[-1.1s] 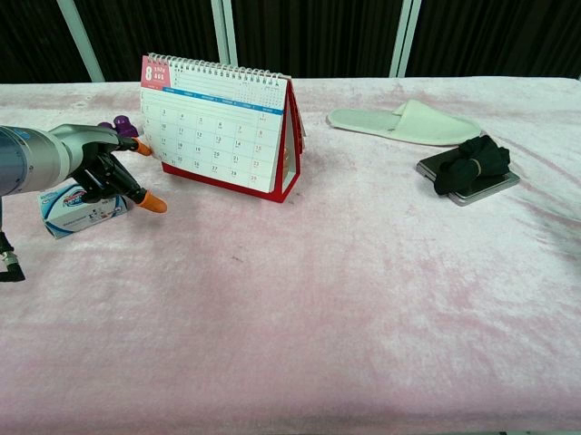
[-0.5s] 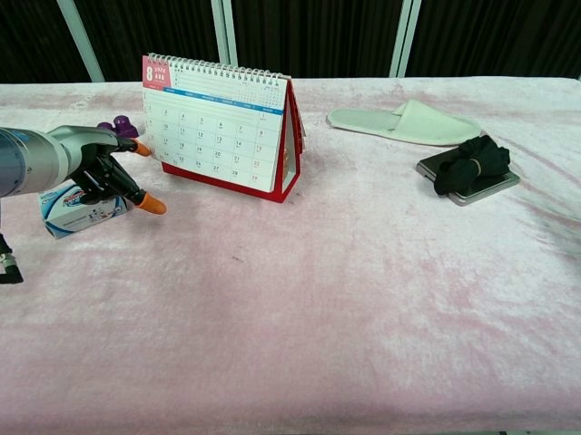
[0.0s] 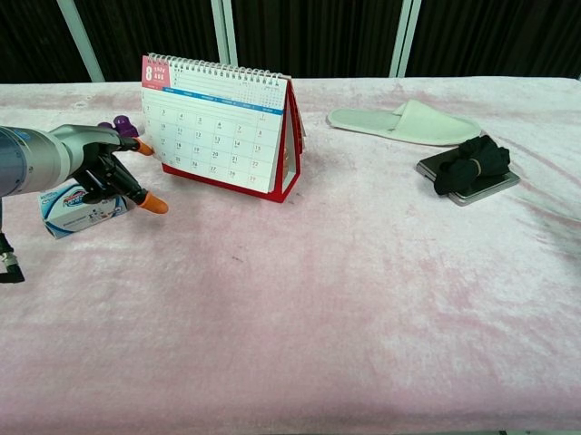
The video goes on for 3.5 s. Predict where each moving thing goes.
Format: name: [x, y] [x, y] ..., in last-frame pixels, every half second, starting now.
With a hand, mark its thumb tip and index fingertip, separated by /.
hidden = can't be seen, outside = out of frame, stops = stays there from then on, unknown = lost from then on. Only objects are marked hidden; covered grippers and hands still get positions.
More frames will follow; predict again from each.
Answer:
August calendar page: [212, 125] [209, 112] [196, 65] [199, 23] [243, 18] [250, 77] [251, 98] [252, 92]
left robot hand: [166, 209]/[151, 152] [181, 205]/[170, 141] [200, 169]/[202, 102] [208, 126]/[227, 51] [202, 111]/[244, 7] [192, 130]/[231, 50] [196, 126]/[229, 45] [178, 85]/[204, 0]

